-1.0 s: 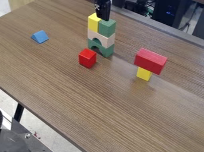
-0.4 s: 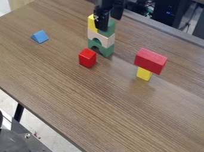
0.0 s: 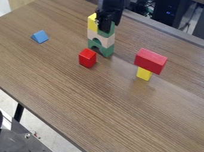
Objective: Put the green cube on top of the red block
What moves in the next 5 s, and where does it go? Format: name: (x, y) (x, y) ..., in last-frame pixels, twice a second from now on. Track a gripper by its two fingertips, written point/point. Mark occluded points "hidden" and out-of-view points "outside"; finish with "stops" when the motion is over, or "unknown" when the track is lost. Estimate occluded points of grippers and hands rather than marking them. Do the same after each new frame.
green cube: (106, 28) (113, 18) (138, 11) (152, 23) (153, 35) (154, 43) (154, 46) (153, 48) (153, 49) (154, 52) (153, 52)
black robot gripper: (104, 31)/(113, 23) (110, 20)/(120, 12) (137, 14)/(145, 5) (152, 26)/(158, 17) (154, 39)/(159, 29) (155, 46)/(160, 36) (156, 49)/(161, 39) (154, 51)/(159, 41) (154, 52)/(159, 41) (155, 55)/(160, 45) (154, 56)/(159, 45)

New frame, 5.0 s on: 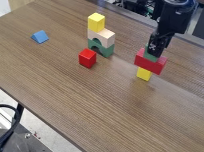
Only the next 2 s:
black robot gripper: (154, 56)/(159, 45) (153, 57)/(159, 46) (154, 56)/(159, 45) (155, 55)/(162, 43) (153, 57)/(163, 41)

